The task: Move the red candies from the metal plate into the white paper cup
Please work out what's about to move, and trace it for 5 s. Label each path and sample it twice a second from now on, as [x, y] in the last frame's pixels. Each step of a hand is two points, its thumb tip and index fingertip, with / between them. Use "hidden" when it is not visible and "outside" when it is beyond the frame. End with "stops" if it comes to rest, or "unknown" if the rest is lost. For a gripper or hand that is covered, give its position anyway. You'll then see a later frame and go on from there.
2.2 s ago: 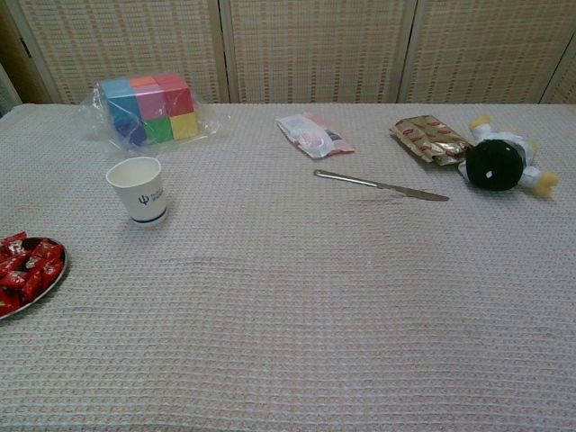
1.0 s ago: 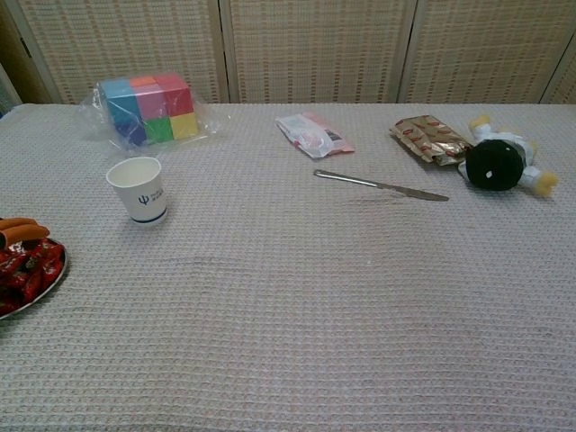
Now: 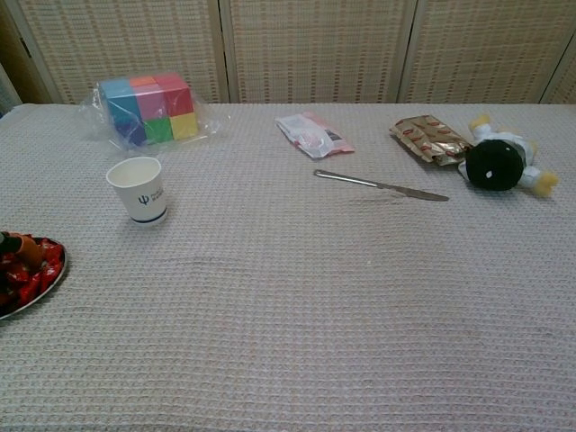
red wrapped candy: [25, 269] [18, 274] [19, 252] [40, 189] [97, 137] [144, 146] [143, 159] [139, 162] hidden hidden hidden
left robot hand: [9, 296]/[39, 266] [15, 287]/[21, 273] [17, 265]/[18, 250] [41, 201]/[40, 189] [98, 148]/[98, 137] [145, 157]/[144, 145] [143, 170]/[142, 159] [134, 172]/[139, 158] [102, 179]/[128, 156] [11, 266]/[57, 201] [1, 290]/[36, 233]

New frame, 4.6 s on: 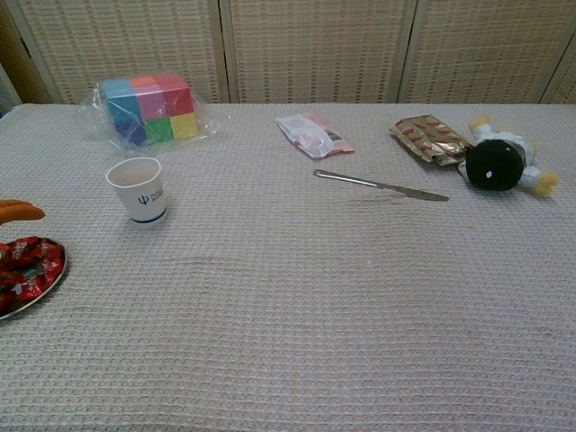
red wrapped candy: [49, 250] [49, 250] [53, 251] [67, 262] [75, 269] stops
red wrapped candy: [5, 257] [5, 258] [8, 265] [8, 273] [8, 274] [11, 246] [63, 172] [135, 138] [144, 146] [151, 153] [169, 193]
red wrapped candy: [23, 251] [23, 252] [23, 258] [17, 265] [12, 265] [12, 233] [64, 158] [137, 125] [146, 133] [153, 139] [150, 144]
red wrapped candy: [9, 280] [10, 278] [12, 278] [14, 280] [17, 280] [20, 278] stops
left robot hand: [2, 279]/[45, 215] [1, 293]/[34, 238] [0, 299]/[37, 259] [2, 296]/[31, 277] [3, 290]/[20, 278] [11, 259]/[25, 247] [70, 188]/[81, 176] [143, 155]/[153, 142] [152, 160]/[160, 147] [159, 165]/[166, 150] [156, 163]/[164, 155]

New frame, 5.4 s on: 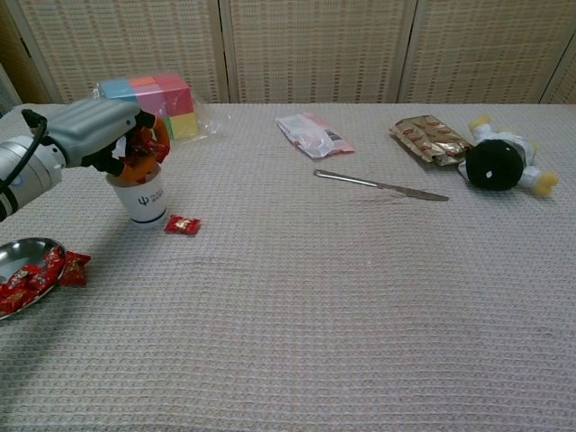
red wrapped candy: [183, 225] [159, 228] [159, 228] [159, 228] [159, 228] [159, 228] [159, 228] [155, 229] [150, 230] [136, 193] [134, 147]
red wrapped candy: [148, 148] [151, 158] [145, 178] [145, 178] [145, 178] [145, 178] [145, 176] [142, 178] stops
left robot hand: [153, 162]/[163, 159] [147, 164]/[161, 155] [138, 161]/[157, 146] [148, 213]/[181, 184] [155, 229]/[187, 205] [166, 233]/[197, 215] [165, 231]/[189, 217] [157, 236]/[175, 226] [152, 237]/[162, 232] [137, 203]/[147, 198] [135, 157]/[145, 154]

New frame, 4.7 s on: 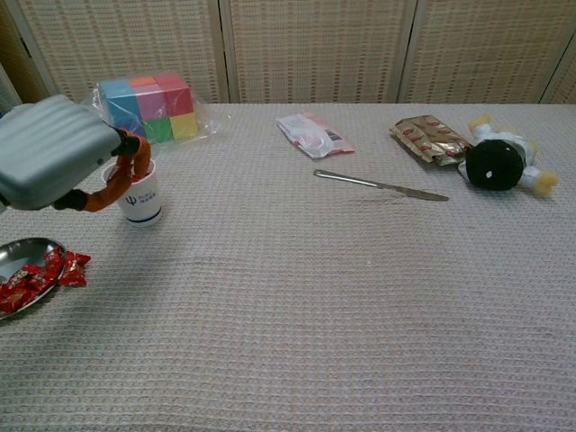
red wrapped candy: [75, 269] [75, 269] [75, 269] [75, 269] [75, 269] [75, 269] [70, 262] [97, 158] [146, 156] [143, 171] [143, 171]
red wrapped candy: [128, 168] [138, 133] [140, 175] [138, 177] stops
left robot hand: [129, 179]/[140, 175] [140, 143]/[148, 140] [149, 172]/[161, 164] [79, 233]/[116, 201] [71, 275]/[114, 240] [70, 285]/[103, 258] [75, 269]/[85, 262] [102, 166]/[111, 158] [147, 162]/[156, 154] [137, 171]/[157, 149] [34, 245]/[76, 198]

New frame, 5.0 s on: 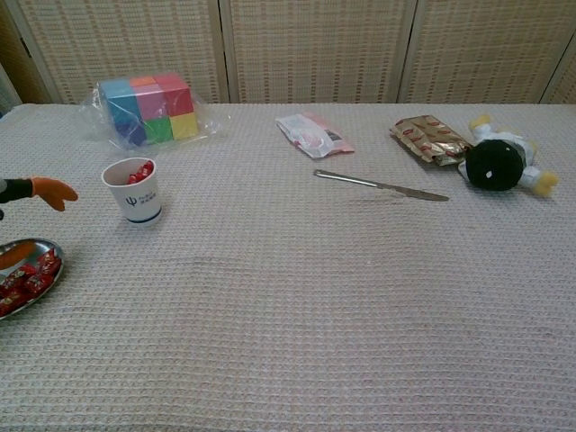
red wrapped candy: [18, 277] [18, 277] [9, 284] hidden [4, 269] [31, 209] [121, 139] [130, 158] [142, 164] [132, 158] [127, 176]
left robot hand: [34, 245]/[76, 198] [0, 290]/[36, 243] [0, 301]/[23, 274] [0, 297]/[3, 289] [3, 275]/[12, 266] [30, 215]/[44, 208] [120, 144]/[133, 138] [126, 164]/[139, 156] [128, 177]/[152, 158] [110, 177]/[141, 151] [103, 180]/[142, 136]

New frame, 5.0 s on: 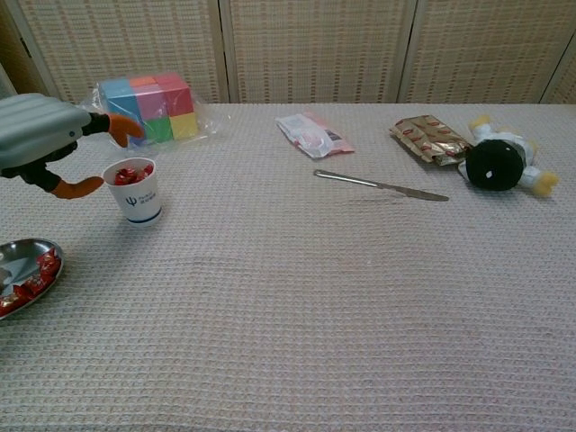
red wrapped candy: hidden hidden hidden hidden hidden [58, 170] [114, 157] [120, 178] stops
left robot hand: [103, 180]/[142, 136] outside outside outside outside [61, 177]/[64, 164] [120, 157]/[132, 137] [120, 166]/[148, 127] [0, 283]/[32, 235] [0, 304]/[40, 263] [0, 304]/[30, 274]

